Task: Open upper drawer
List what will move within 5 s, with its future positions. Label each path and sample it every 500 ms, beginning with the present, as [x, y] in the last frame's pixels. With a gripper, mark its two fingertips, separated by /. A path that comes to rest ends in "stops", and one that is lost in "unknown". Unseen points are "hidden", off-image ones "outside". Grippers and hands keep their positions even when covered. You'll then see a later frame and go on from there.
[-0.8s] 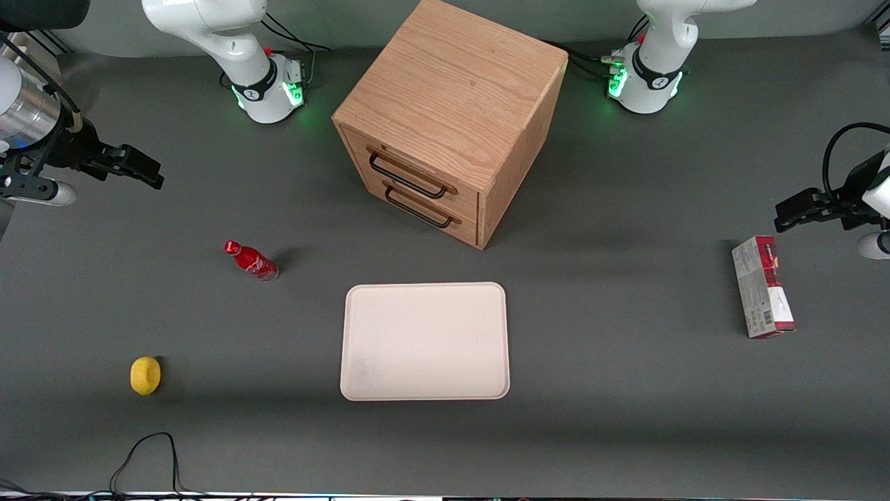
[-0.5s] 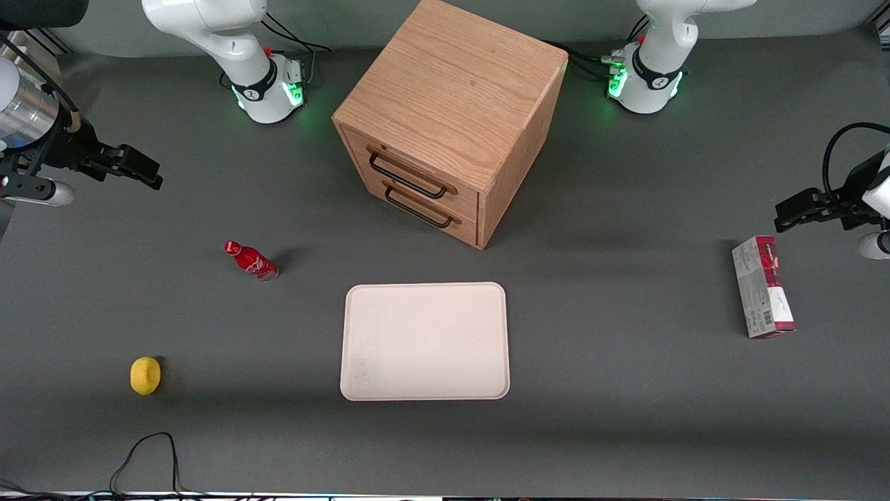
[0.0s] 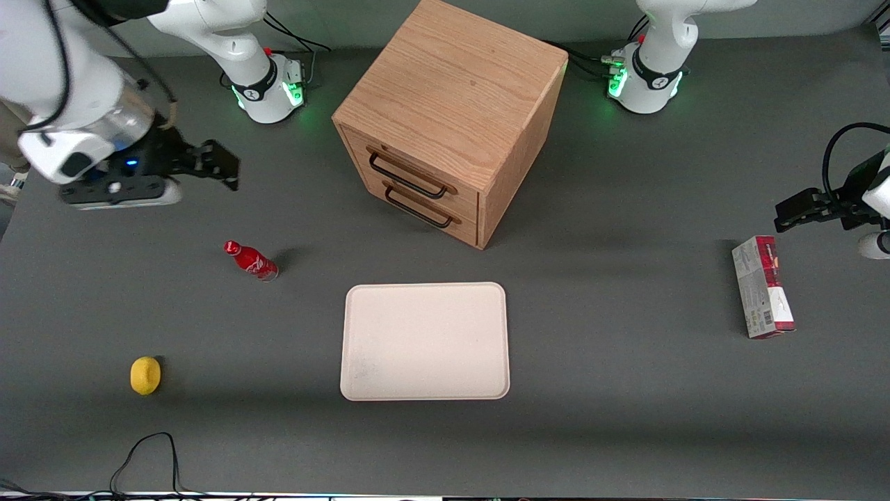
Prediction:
gripper: [180, 189]/[234, 185] [286, 172]/[337, 152] [324, 170]/[367, 136] [358, 184]/[388, 145] [375, 205]/[398, 166] [385, 212]/[406, 173] [383, 220]/[402, 181] [383, 221]/[402, 182] [377, 223]/[396, 184] [375, 226]/[394, 186] [384, 236]/[403, 197]

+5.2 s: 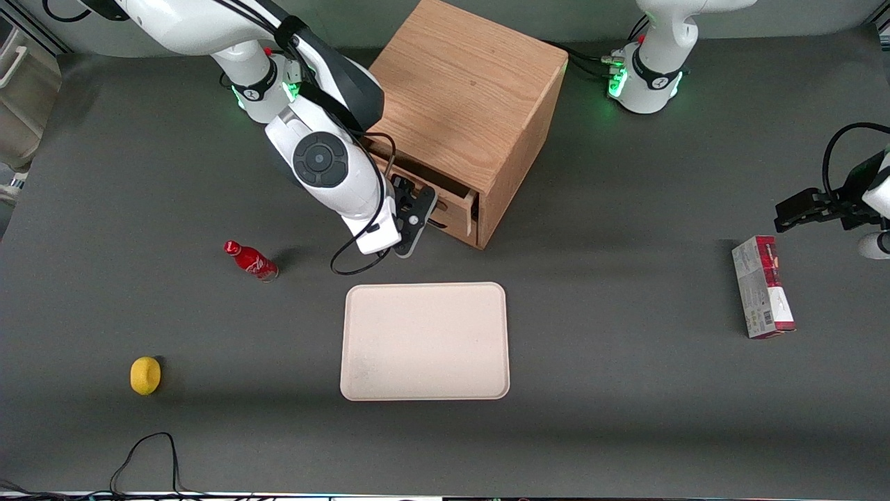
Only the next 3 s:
wooden upper drawer with black handle: [431, 136] [418, 156] [400, 186] [389, 207] [377, 228] stops
gripper: [390, 243]/[408, 204] [372, 267]/[392, 227] [342, 295]/[364, 256] [305, 322]/[333, 283] [259, 342]/[297, 302] [176, 269]/[229, 252] [111, 220]/[167, 215]

